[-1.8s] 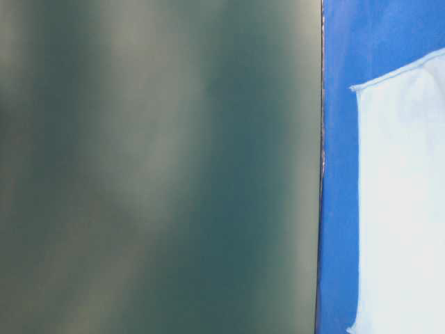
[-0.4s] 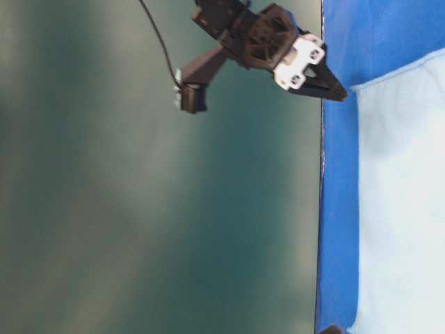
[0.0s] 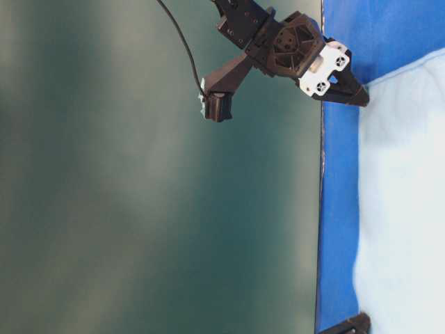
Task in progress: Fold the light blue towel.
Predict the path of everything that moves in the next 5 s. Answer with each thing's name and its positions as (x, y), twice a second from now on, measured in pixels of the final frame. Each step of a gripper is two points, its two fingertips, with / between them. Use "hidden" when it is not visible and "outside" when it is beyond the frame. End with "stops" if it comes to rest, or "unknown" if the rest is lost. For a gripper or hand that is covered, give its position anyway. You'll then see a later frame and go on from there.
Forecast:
light blue towel: (407, 205) (407, 205) (393, 204) (391, 203) (411, 198) (430, 195) stops
robot's left gripper: (346, 331)/(367, 312) (362, 318)/(365, 316) (318, 317)/(321, 315) (316, 318)/(319, 317) outside outside outside outside outside outside outside
robot's right gripper: (364, 110)/(344, 94) (357, 105)/(350, 99) (314, 106)/(309, 100) (320, 103)/(314, 98) (368, 82)/(359, 79) (434, 52)/(421, 53) (440, 52)/(428, 53) (443, 67)/(404, 71) (353, 89)/(330, 83) (423, 84)/(390, 75) (417, 81)/(405, 77)

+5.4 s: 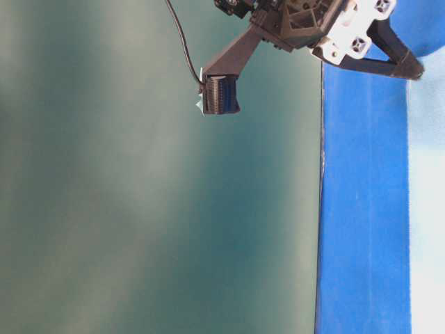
light blue towel: (431, 196) (393, 192) (355, 187) (325, 181) (307, 158) (318, 82) (334, 18) (376, 34) (394, 86) (396, 98) (405, 124)
robot's left gripper: outside outside outside (253, 330)/outside (229, 186)/(232, 190) (225, 85)/(230, 86) outside outside (406, 95)/(418, 96) (401, 105)/outside (383, 146)/outside
robot's right gripper: (416, 82)/(404, 79) (320, 86)/(314, 82) (231, 61)/(231, 58) (226, 73)/(226, 66) (209, 134)/(207, 125) (215, 145)/(213, 136) (220, 60)/(218, 52) (272, 89)/(269, 82) (284, 146)/(280, 138) (284, 147)/(280, 138) (298, 142)/(285, 116)

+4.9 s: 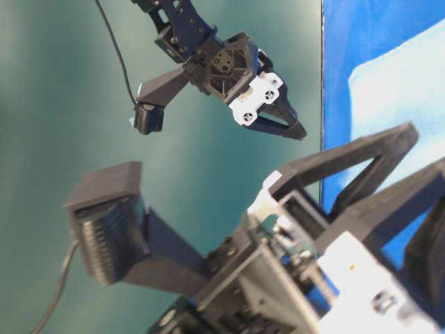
light blue towel: (405, 124) (405, 124) (405, 124) (405, 124) (405, 124) (405, 124) (404, 124) (403, 124) (386, 118) (382, 117) (389, 115)
robot's left gripper: (391, 123)/outside (326, 231)/(378, 277) (194, 291)/(207, 316) (196, 300)/(209, 323) (239, 242)/(249, 239) (304, 195)/(321, 172) (339, 193)/(356, 171) (352, 185)/(355, 181) (309, 178)/(312, 176) (310, 178)/(314, 176) (321, 184)/(326, 184)
robot's right gripper: (298, 143)/(285, 117) (266, 113)/(256, 92) (191, 7)/(195, 14) outside/(208, 5) (253, 58)/(248, 45) (338, 89)/(323, 67) (362, 92)/(346, 70) (363, 78)/(357, 70) (320, 73)/(315, 64) (312, 76)/(308, 68) (328, 53)/(322, 47)

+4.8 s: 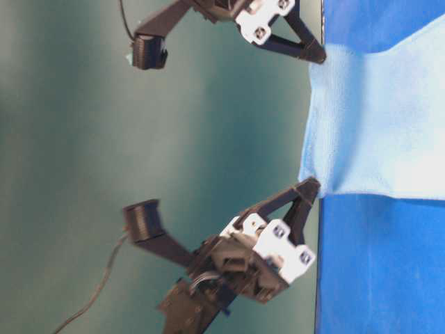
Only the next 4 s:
light blue towel: (383, 118) (399, 111) (422, 102) (423, 109) stops
robot's left gripper: (303, 177)/(308, 176) (379, 199)/(386, 200) outside outside (402, 174)/outside (265, 242)/(288, 262) outside outside outside
robot's right gripper: (318, 64)/(312, 57) (361, 35)/(352, 31) (423, 1)/(410, 0) (439, 8)/(426, 7) (411, 29)/(382, 28) outside/(231, 7) outside outside outside

